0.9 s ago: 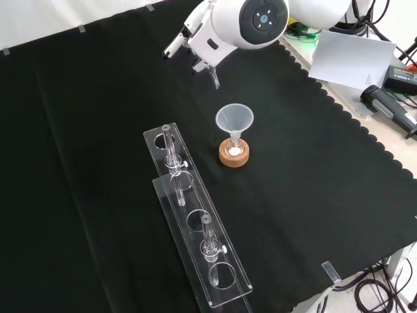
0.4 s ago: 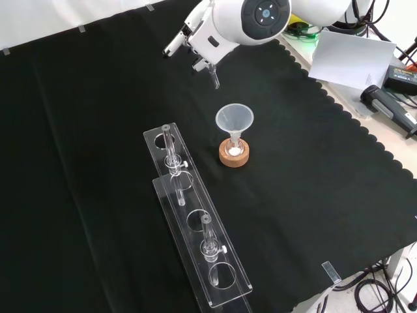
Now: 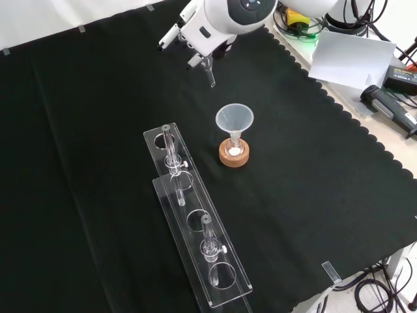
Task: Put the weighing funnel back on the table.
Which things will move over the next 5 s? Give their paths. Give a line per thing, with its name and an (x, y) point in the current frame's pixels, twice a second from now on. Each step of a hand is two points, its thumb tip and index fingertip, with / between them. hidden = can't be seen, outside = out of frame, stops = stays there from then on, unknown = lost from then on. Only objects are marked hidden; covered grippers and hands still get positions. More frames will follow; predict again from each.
glass weighing funnel: (207, 67) (198, 61) (185, 56) (176, 53) (172, 54) (166, 58) (161, 60) (158, 64) (160, 71) (161, 80) (160, 91)
white robot hand: (220, 57)/(188, 68) (214, 56)/(179, 61) (203, 56)/(168, 55) (193, 57)/(160, 51) (185, 61)/(156, 51) (178, 66)/(152, 53) (174, 68)/(148, 56) (169, 72)/(146, 59) (170, 80)/(149, 67) (170, 88)/(150, 75) (169, 99)/(150, 86)

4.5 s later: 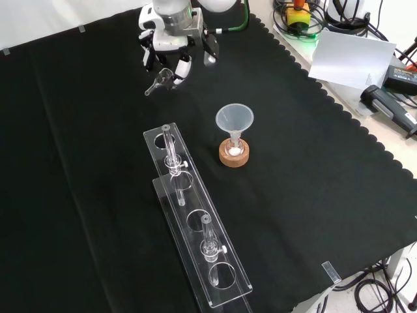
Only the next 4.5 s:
glass weighing funnel: (161, 80) (160, 91) (160, 101) (160, 111) stops
white robot hand: (170, 88)/(150, 75) (169, 99)/(150, 86) (169, 110)/(150, 97) (169, 119)/(151, 107) (171, 119)/(154, 107) (171, 123)/(152, 108) (175, 123)/(150, 107) (174, 120)/(144, 103) (171, 112)/(139, 95) (171, 107)/(139, 89)

